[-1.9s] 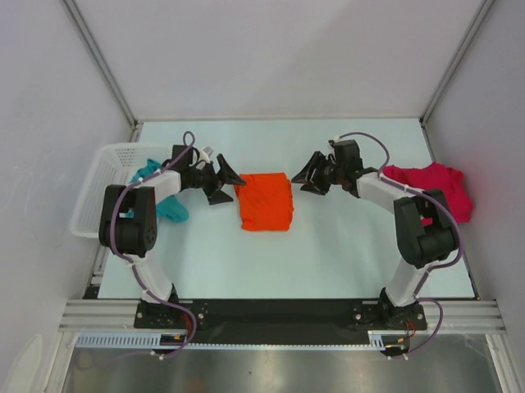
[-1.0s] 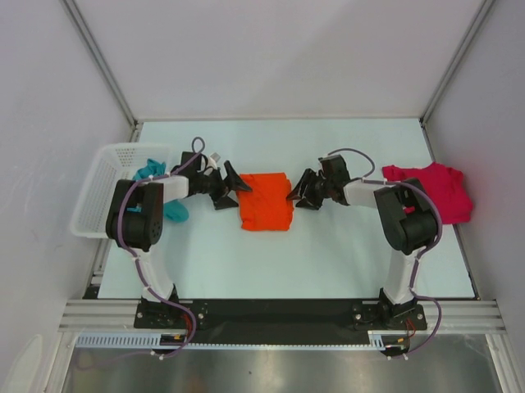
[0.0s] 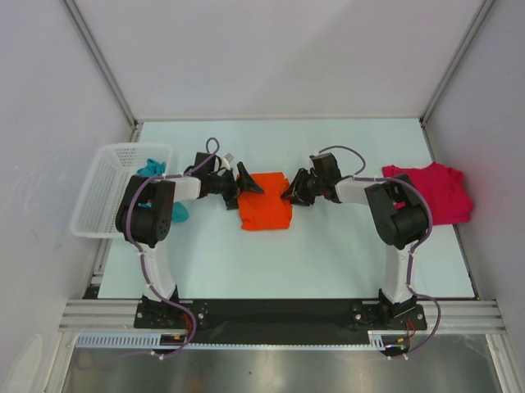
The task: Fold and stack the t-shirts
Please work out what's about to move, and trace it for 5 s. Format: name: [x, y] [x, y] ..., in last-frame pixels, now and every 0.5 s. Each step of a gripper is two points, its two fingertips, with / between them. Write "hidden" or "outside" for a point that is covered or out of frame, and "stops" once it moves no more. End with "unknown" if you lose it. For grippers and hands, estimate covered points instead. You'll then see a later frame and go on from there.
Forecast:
robot's left gripper: [250, 205]/[264, 192] [252, 206]/[265, 193] [255, 206]/[267, 194] [255, 206]/[267, 194] [255, 206]/[267, 194] [255, 206]/[267, 194] [255, 206]/[267, 194] [255, 206]/[267, 194] [255, 206]/[267, 194] [255, 206]/[267, 195] [261, 206]/[263, 204]
robot's right gripper: [281, 198]/[287, 201] [278, 200]/[285, 203] [280, 200]/[288, 205] [286, 198]/[294, 203] [284, 193]/[292, 198] [281, 198]/[289, 203] [282, 200]/[291, 204] [288, 200]/[298, 204] [285, 200]/[294, 203] [276, 198]/[285, 202] [275, 198]/[281, 201]

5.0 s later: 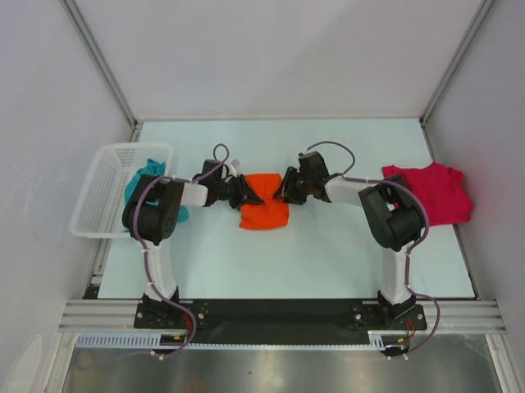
folded orange t-shirt: [263, 201] [264, 202] [271, 197] [298, 185] [325, 182] [350, 194] [368, 198] [384, 202] [388, 202] [392, 202] [399, 207]
robot's left gripper: [261, 206]/[264, 203] [262, 205]/[263, 205] [269, 199]/[270, 199] [294, 182]/[295, 181] [328, 185]/[329, 185] [361, 199]/[362, 199] [373, 198]/[374, 197] [392, 207]/[393, 206] [396, 207]/[396, 206] [396, 206]/[397, 205] [385, 228]/[396, 217]
robot's right gripper: [274, 198]/[282, 201] [280, 202]/[280, 202] [288, 195]/[288, 195] [307, 183]/[307, 183] [345, 180]/[345, 180] [372, 189]/[372, 189] [387, 187]/[387, 187] [404, 191]/[404, 191] [412, 190]/[412, 190] [413, 189]/[413, 189] [420, 183]/[420, 183]

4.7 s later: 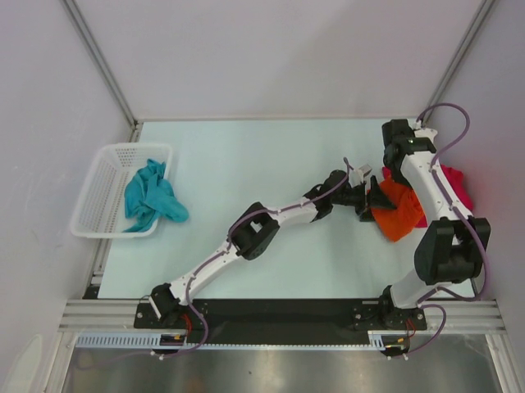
folded orange t-shirt: [397, 208] [401, 206] [414, 195] [425, 192] [428, 195] [429, 196] [435, 197] [441, 201] stops
robot's left gripper: [387, 220]/[397, 209] [376, 231]/[388, 222] [361, 227]/[375, 220] [359, 228]/[373, 221] [357, 229]/[371, 223] [354, 230]/[369, 224] [348, 228]/[362, 221] [342, 227]/[355, 220] [340, 227]/[353, 220] [338, 227]/[352, 220] [336, 226]/[349, 219]
robot's right gripper: [416, 186]/[416, 186] [422, 183]/[422, 183] [446, 171]/[446, 171] [454, 181]/[456, 181] [452, 176]/[463, 180] [432, 176]/[443, 180] [438, 193]/[448, 197] [450, 201]/[460, 205] [438, 188]/[448, 191] [439, 175]/[449, 178] [426, 189]/[434, 191]

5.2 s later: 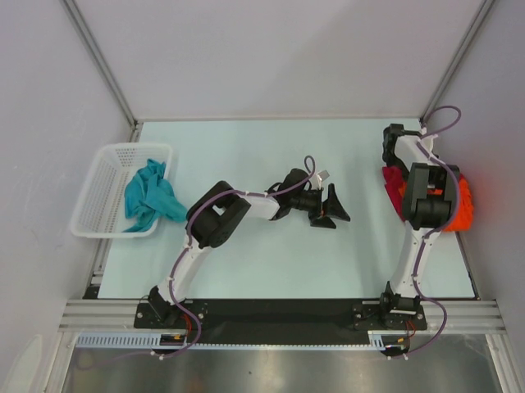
robot's left gripper: [335, 226]/[349, 219] [334, 227]/[347, 220] [331, 228]/[344, 221] [326, 229]/[339, 222] [324, 228]/[337, 221] [320, 226]/[334, 220] [315, 225]/[329, 219] [290, 214]/[309, 209] [216, 183]/[244, 181] [188, 192]/[220, 192] [165, 190]/[199, 190]
robot's right gripper: [426, 187]/[435, 190] [449, 183]/[458, 188] [451, 210]/[459, 213] [458, 217]/[465, 220] [449, 191]/[457, 195] [452, 197]/[460, 199] [452, 192]/[460, 194] [414, 150]/[424, 155] [322, 196]/[334, 197] [284, 206]/[296, 205] [262, 201]/[275, 198]

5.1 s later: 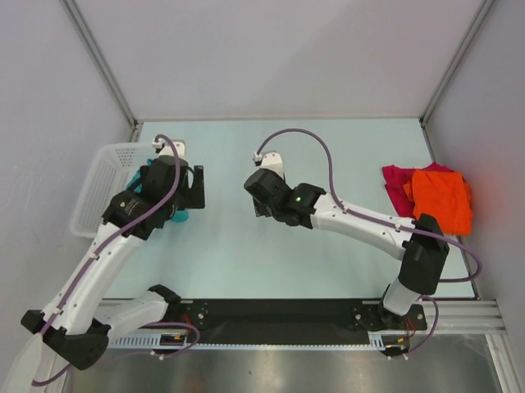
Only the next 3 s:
robot's left gripper: [164, 193]/[197, 193] [159, 196]/[192, 195] [144, 201]/[177, 195] [144, 205]/[175, 196] [137, 199]/[169, 189] [152, 204]/[182, 195] [155, 200]/[185, 192]
robot's right gripper: [260, 204]/[272, 201] [262, 229]/[274, 226] [259, 231]/[271, 228] [261, 229]/[274, 225] [268, 216]/[281, 213] [275, 207]/[288, 205] [275, 205]/[286, 204]

